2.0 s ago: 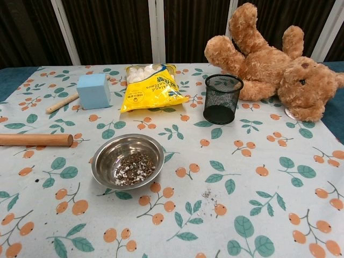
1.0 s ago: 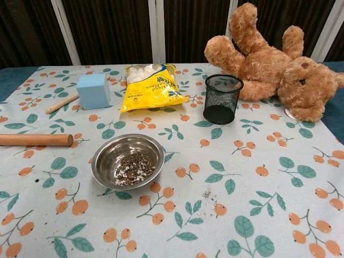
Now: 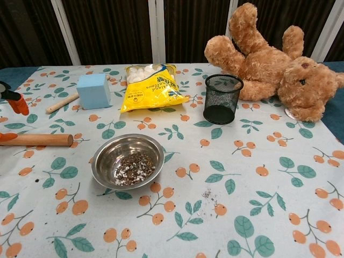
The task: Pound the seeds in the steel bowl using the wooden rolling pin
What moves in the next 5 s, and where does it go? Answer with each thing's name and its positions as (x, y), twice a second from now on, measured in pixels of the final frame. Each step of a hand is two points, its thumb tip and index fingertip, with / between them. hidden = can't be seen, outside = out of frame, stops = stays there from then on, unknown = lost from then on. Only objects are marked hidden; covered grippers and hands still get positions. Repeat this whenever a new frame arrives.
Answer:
brown wooden rolling pin: (25, 140) (25, 140) (25, 140) (25, 140) (25, 146) (25, 133) (21, 120) (14, 102) (20, 82) (30, 67) (70, 61)
robot hand with orange fingertips: (17, 135)/(27, 114) (44, 145)/(48, 130) (56, 146)/(60, 133) (60, 149)/(62, 136) (62, 145)/(60, 134) (62, 127)/(59, 116) (53, 102)/(47, 91) (33, 71)/(25, 60) (29, 48)/(24, 42) (33, 29)/(29, 26) (74, 16)/(70, 16)

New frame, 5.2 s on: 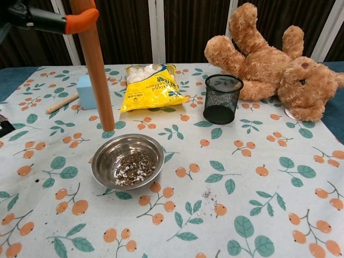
brown wooden rolling pin: (94, 60) (134, 84) (131, 104) (127, 112) (126, 113) (128, 105) (128, 105) (127, 107) (129, 103) (127, 104) (124, 102)
robot hand with orange fingertips: (98, 12)/(95, 12) (144, 41)/(140, 40) (141, 58)/(137, 56) (137, 68)/(133, 66) (136, 70)/(132, 68) (139, 63)/(135, 60) (139, 65)/(136, 62) (138, 68)/(135, 64) (139, 63)/(137, 59) (138, 65)/(135, 61) (133, 62)/(130, 58)

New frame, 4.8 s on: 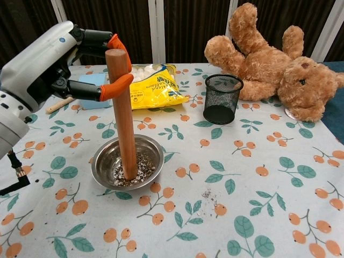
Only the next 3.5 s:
brown wooden rolling pin: (123, 114) (126, 85) (119, 70) (73, 54) (16, 78) (20, 98) (35, 103) (58, 118)
robot hand with orange fingertips: (133, 76)/(130, 72) (134, 41)/(131, 38) (126, 25)/(123, 22) (85, 19)/(82, 14) (37, 60)/(34, 52) (41, 85)/(42, 75) (48, 90)/(61, 71) (47, 90)/(61, 56)

